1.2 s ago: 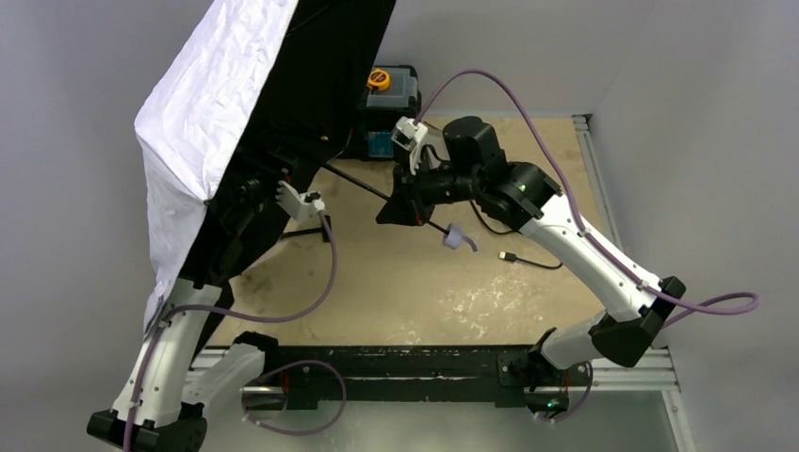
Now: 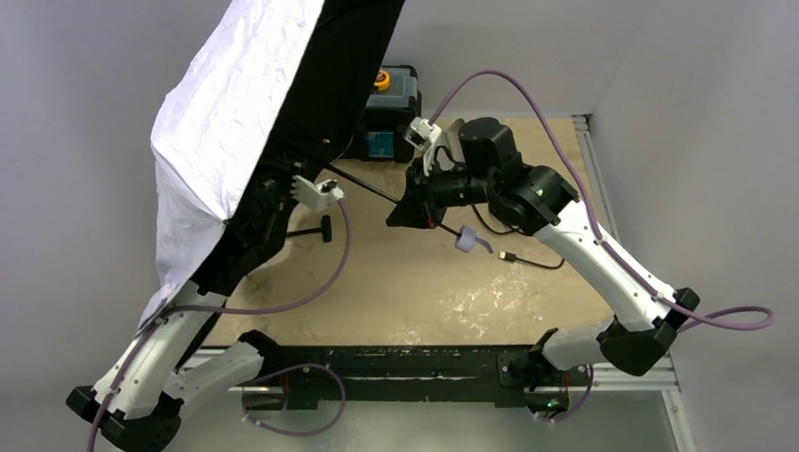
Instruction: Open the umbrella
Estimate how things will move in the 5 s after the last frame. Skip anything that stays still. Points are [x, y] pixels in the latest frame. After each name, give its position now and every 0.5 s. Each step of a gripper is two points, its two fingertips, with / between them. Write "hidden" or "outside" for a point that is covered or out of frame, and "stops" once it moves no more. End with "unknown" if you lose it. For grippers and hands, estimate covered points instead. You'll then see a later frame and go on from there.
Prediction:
lavender umbrella with black lining: [277, 127] [275, 127] [265, 131] [260, 110] [260, 101] [262, 114] [255, 139] [257, 149] [258, 143] [257, 134] [262, 118]
robot's left gripper: [265, 127]/[265, 132] [290, 136]/[289, 144] [242, 117]/[242, 122] [246, 93]/[246, 98] [254, 74]/[253, 78] [247, 98]/[247, 102] [236, 111]/[236, 123] [257, 123]/[256, 131] [239, 90]/[239, 95] [244, 89]/[244, 99] [262, 95]/[262, 123]
robot's right gripper: [385, 219]/[385, 219] [381, 216]/[382, 216] [383, 211]/[383, 211] [392, 197]/[392, 197] [395, 188]/[395, 187] [388, 217]/[394, 203] [390, 221]/[390, 221] [397, 234]/[397, 234] [394, 213]/[394, 213] [394, 213]/[394, 213] [400, 221]/[400, 221]

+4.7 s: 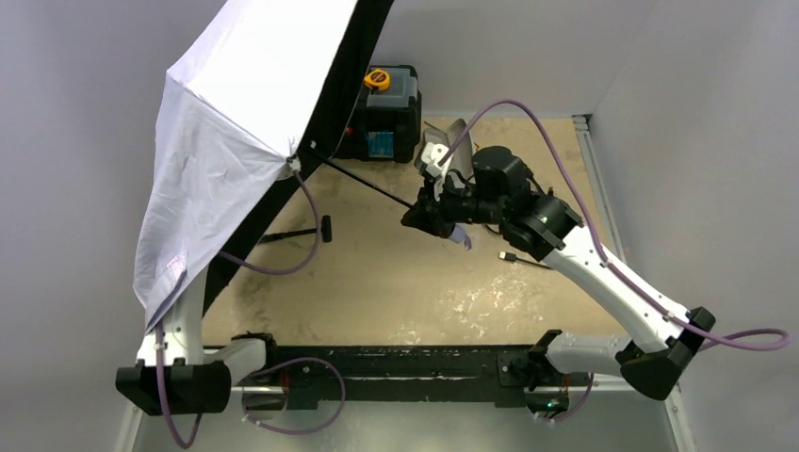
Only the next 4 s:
lavender umbrella with black lining: [257, 130] [266, 104] [346, 56] [477, 13] [479, 14] [394, 30] [411, 135] [433, 177] [445, 177]
robot's left gripper: [242, 80]/[241, 103] [308, 134]/[304, 161] [372, 190]/[362, 213] [378, 190]/[368, 217] [355, 191]/[348, 220] [338, 192]/[334, 222] [326, 214]/[319, 250] [304, 282]/[290, 320] [273, 260]/[286, 302]
robot's right gripper: [402, 218]/[402, 218] [390, 209]/[390, 209] [412, 168]/[412, 168] [472, 147]/[472, 147] [439, 138]/[439, 138] [396, 148]/[396, 148] [399, 202]/[427, 180] [463, 301]/[466, 259] [471, 317]/[470, 273]

